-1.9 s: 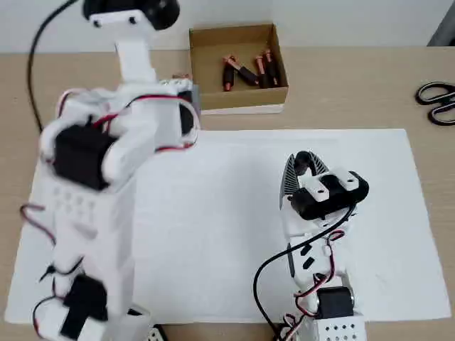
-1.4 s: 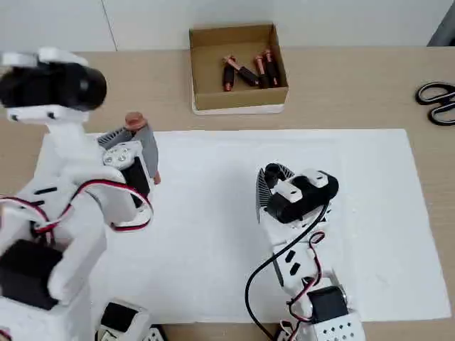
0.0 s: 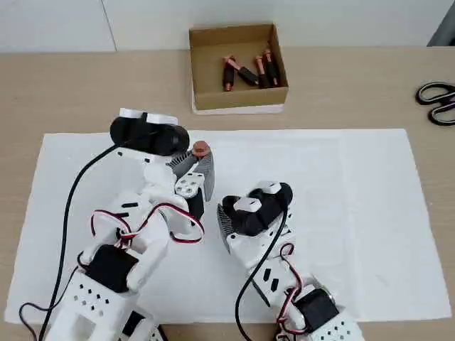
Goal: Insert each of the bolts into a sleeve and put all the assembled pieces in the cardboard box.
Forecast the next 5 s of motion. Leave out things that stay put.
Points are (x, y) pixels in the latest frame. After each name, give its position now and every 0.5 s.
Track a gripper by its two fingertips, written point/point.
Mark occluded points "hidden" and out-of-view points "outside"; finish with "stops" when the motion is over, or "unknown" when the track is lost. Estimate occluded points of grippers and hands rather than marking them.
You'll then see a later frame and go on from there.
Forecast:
copper bolt: (204, 171) (212, 169) (219, 178) (219, 179) (220, 183) (222, 186) (222, 189) (222, 193) (221, 194) (222, 200) (222, 205)
left gripper: (194, 151)/(209, 150) (203, 148)/(218, 148) (210, 158)/(225, 158) (211, 158)/(226, 159) (213, 162)/(227, 164) (214, 166)/(228, 168) (215, 170)/(229, 172) (214, 173)/(229, 176) (213, 175)/(227, 177) (214, 182)/(228, 185) (214, 189)/(229, 191)

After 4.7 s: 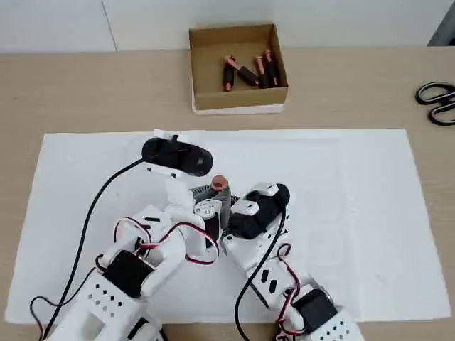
copper bolt: (222, 202) (223, 207) (227, 211) (229, 212) (245, 205) (291, 187) (318, 176) hidden hidden hidden hidden
black sleeve: (226, 212) (226, 212) (228, 211) (229, 211) (245, 204) (291, 186) (319, 175) hidden hidden hidden hidden
left gripper: (214, 185)/(228, 188) (215, 191)/(229, 194) (221, 195)/(235, 200) (197, 183)/(229, 192) (153, 176)/(189, 180) (91, 190)/(126, 187) (57, 199)/(92, 193) (66, 202)/(100, 197) (73, 205)/(108, 200) stops
right gripper: (217, 206)/(234, 198) (217, 206)/(234, 198) (218, 204)/(237, 196) (218, 204)/(237, 196) (234, 194)/(255, 187) (282, 171)/(303, 165) (300, 140)/(321, 134) (275, 94)/(292, 90) (253, 59)/(266, 56) (251, 65)/(263, 62) (247, 63)/(273, 51)

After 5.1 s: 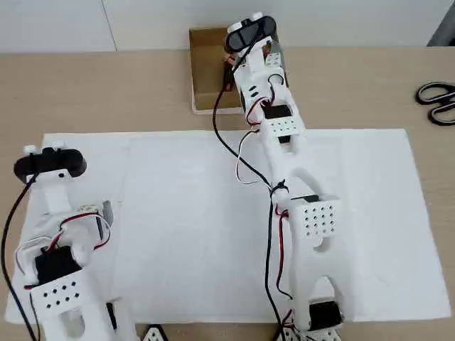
left gripper: (74, 205)/(109, 200) (68, 202)/(103, 197) (77, 200)/(115, 197) (95, 197)/(139, 200) (75, 186)/(132, 183) (76, 181)/(121, 179) (87, 195)/(127, 194) stops
right gripper: (247, 63)/(275, 48) (257, 45)/(293, 28) (289, 59)/(347, 44) (348, 173)/(417, 159) (338, 174)/(395, 170) (313, 177)/(359, 172) (296, 201)/(345, 195) (294, 212)/(340, 204) stops

